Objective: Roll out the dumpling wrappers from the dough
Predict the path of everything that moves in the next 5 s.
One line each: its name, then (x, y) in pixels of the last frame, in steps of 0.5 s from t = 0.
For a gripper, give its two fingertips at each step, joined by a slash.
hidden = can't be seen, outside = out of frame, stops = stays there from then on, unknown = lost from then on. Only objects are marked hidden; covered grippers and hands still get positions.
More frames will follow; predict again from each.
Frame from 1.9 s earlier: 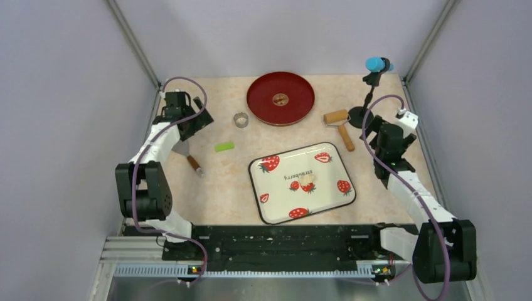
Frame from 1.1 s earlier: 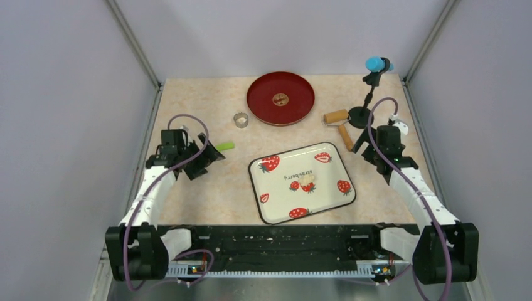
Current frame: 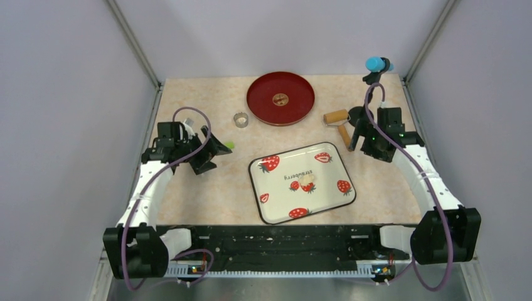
wooden dough roller: (340, 128) (340, 128) (340, 128) (340, 128) (340, 128) (332, 127) (321, 126) (309, 130) (306, 140) (304, 145) (302, 143)
robot's left gripper: (217, 165)/(230, 151) (220, 160)/(232, 146) (226, 161)/(238, 147) (227, 147)/(238, 133) (226, 142)/(237, 130) (209, 115)/(226, 107) (200, 112)/(218, 109) (205, 133)/(224, 129) (217, 138)/(236, 138) (222, 142)/(241, 143) (223, 140)/(241, 142)
robot's right gripper: (351, 147)/(375, 155) (349, 151)/(373, 158) (344, 152)/(362, 156) (340, 146)/(353, 147) (341, 142)/(346, 142) (335, 139)/(341, 138) (325, 133)/(331, 132) (312, 133)/(318, 132) (310, 147)/(315, 145) (308, 160)/(317, 156) (309, 157)/(314, 155)

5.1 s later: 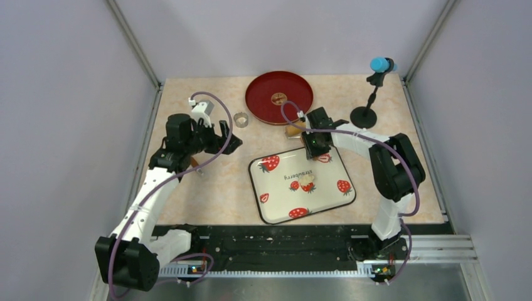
wooden dough roller: (302, 142) (300, 132) (294, 128) (285, 128) (285, 131) (285, 133) (284, 136) (283, 139) (281, 143) (279, 147) (274, 146)
robot's left gripper: (223, 139)/(241, 141) (234, 141)/(252, 151) (256, 134)/(269, 152) (273, 139)/(280, 158) (269, 126)/(277, 145) (275, 132)/(279, 141) (273, 131)/(277, 141) (267, 137)/(271, 148) (265, 142)/(269, 151) (259, 149)/(265, 158) (250, 146)/(258, 153)
robot's right gripper: (309, 157)/(314, 155) (309, 148)/(314, 146) (303, 146)/(309, 144) (296, 150)/(301, 148) (297, 154)/(302, 152) (296, 156)/(301, 154) (296, 158)/(301, 156) (295, 160)/(299, 158) (294, 160)/(299, 158) (287, 152)/(300, 148) (299, 128)/(315, 132)

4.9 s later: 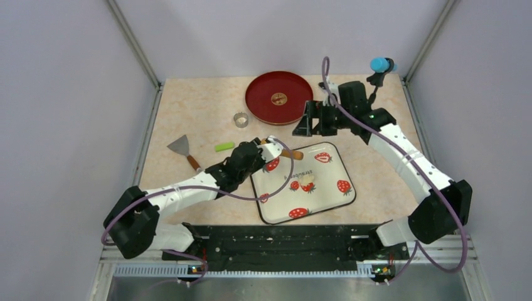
wooden dough roller: (277, 150) (267, 136) (263, 132) (262, 132) (261, 131) (260, 131) (264, 135) (276, 146) (287, 146) (293, 141) (294, 137)
robot's left gripper: (253, 148)/(260, 156) (241, 136)/(249, 143) (237, 135)/(246, 141) (237, 135)/(246, 141) (236, 134)/(245, 140) (235, 134)/(244, 140) (232, 132)/(248, 142) (236, 143)/(260, 148) (223, 156)/(244, 153) (235, 179)/(253, 172) (250, 184)/(255, 181)
robot's right gripper: (294, 132)/(311, 132) (293, 122)/(306, 132) (274, 126)/(284, 137) (265, 128)/(271, 136) (264, 127)/(267, 132) (262, 128)/(265, 133) (261, 132)/(264, 135) (273, 142)/(277, 145) (291, 143)/(296, 144) (296, 140)/(301, 139) (297, 136)/(303, 136)

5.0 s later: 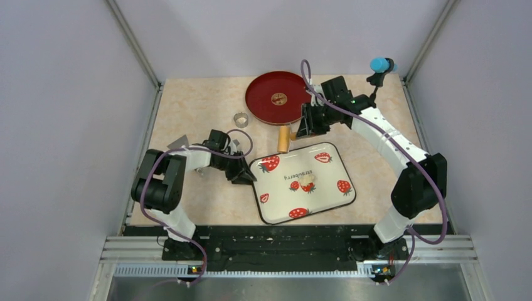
wooden dough roller: (294, 137) (298, 135) (300, 135) (301, 137) (305, 143) (310, 149) (308, 156) (307, 160) (304, 163) stops
strawberry-print tray: (302, 183) (323, 175) (322, 174) (298, 179) stops
pale dough piece: (307, 179) (327, 170) (326, 170) (302, 175) stops
robot's left gripper: (252, 183)/(256, 180) (276, 176)/(279, 173) (274, 172)/(274, 172) (247, 176)/(248, 175) (245, 183)/(251, 178) (249, 183)/(249, 183) stops
robot's right gripper: (298, 136)/(303, 135) (300, 134)/(305, 134) (302, 134)/(308, 134) (304, 134)/(309, 133) (309, 130)/(315, 129) (310, 145)/(316, 144) (308, 152)/(314, 151) (305, 158)/(311, 156) (302, 163)/(308, 160) (304, 163)/(309, 160) (305, 166)/(310, 163)

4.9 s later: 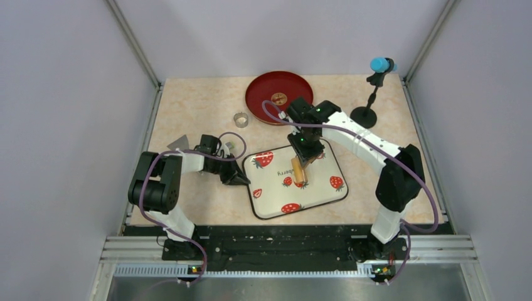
robot's right gripper: (305, 165)/(310, 162) (306, 168)/(311, 165) (306, 169)/(311, 166) (305, 170)/(311, 167) (305, 170)/(310, 167) (304, 166)/(310, 164) (304, 158)/(310, 155) (307, 155)/(313, 152) (305, 159)/(311, 156) (305, 163)/(310, 160) (304, 164)/(310, 161)

